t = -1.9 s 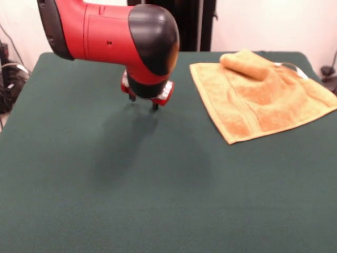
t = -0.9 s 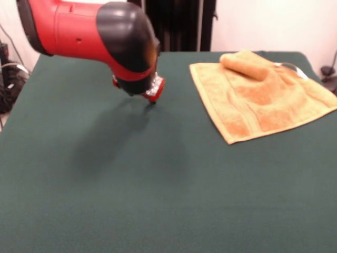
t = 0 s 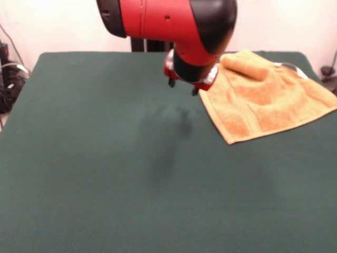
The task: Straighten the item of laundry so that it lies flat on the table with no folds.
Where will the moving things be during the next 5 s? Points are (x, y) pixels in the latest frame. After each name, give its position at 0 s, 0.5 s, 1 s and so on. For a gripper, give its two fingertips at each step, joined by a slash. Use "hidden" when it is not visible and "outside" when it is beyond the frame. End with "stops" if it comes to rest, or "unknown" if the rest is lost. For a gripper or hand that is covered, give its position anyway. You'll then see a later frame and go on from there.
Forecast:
orange towel: (257, 95) (257, 95) (257, 95) (257, 95) (257, 95) (257, 95) (257, 95) (256, 96) (248, 102) (229, 112) (212, 120)
gripper: (193, 95)/(176, 88) (202, 96)/(186, 89) (216, 97)/(200, 90) (229, 97)/(213, 90) (225, 107)/(210, 100) (225, 107)/(210, 99) (224, 108)/(209, 100) (222, 108)/(208, 100) (210, 113)/(196, 104) (183, 122)/(169, 112) (163, 129)/(148, 118)

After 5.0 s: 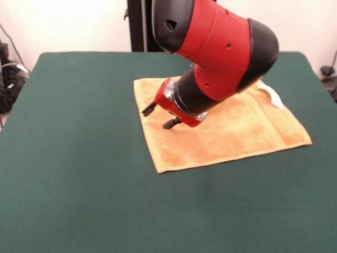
orange towel: (212, 120) (204, 123) (195, 126) (189, 128) (182, 130) stops
gripper: (160, 130)/(145, 119) (152, 132)/(137, 122) (141, 136)/(126, 126) (134, 138)/(118, 128) (125, 140)/(109, 129) (134, 135)/(118, 124) (151, 119)/(136, 109) (159, 114)/(144, 104) (149, 105)/(134, 96) (140, 99)/(125, 90) (137, 99)/(122, 90)

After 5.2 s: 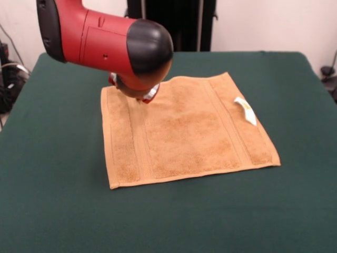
gripper: (137, 99)/(122, 91) (136, 100)/(121, 91) (136, 100)/(121, 92) (135, 100)/(120, 92) (135, 100)/(120, 92) (137, 99)/(122, 90) (145, 96)/(131, 88) (148, 98)/(134, 90) (146, 97)/(131, 90) (143, 98)/(128, 91) (141, 98)/(125, 92)

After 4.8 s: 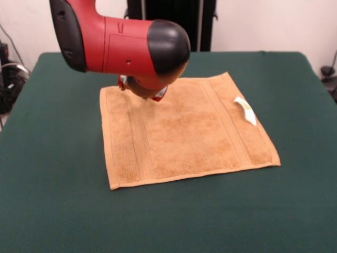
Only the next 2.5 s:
orange towel: (181, 130) (176, 130) (172, 129) stops
gripper: (143, 98)/(127, 91) (137, 98)/(121, 92) (127, 98)/(111, 92) (126, 72)/(110, 64) (137, 48)/(120, 39) (137, 91)/(120, 84)

